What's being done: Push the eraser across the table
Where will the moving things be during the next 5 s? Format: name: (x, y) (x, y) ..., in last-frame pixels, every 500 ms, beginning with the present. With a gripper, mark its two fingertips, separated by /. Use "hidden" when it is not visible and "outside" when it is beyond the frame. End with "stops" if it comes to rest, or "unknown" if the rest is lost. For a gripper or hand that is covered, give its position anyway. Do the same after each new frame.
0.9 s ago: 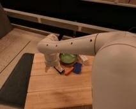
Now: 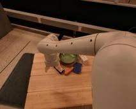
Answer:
robot's right gripper: (47, 71)/(60, 70) (47, 71)/(60, 70) (50, 71)/(57, 71) (57, 67)/(58, 67) (66, 55)/(66, 55) (67, 53)/(68, 52) (69, 59)/(70, 59) (64, 62)/(65, 62) (63, 63)/(63, 63) (60, 65)/(61, 64) (61, 66)/(61, 65)

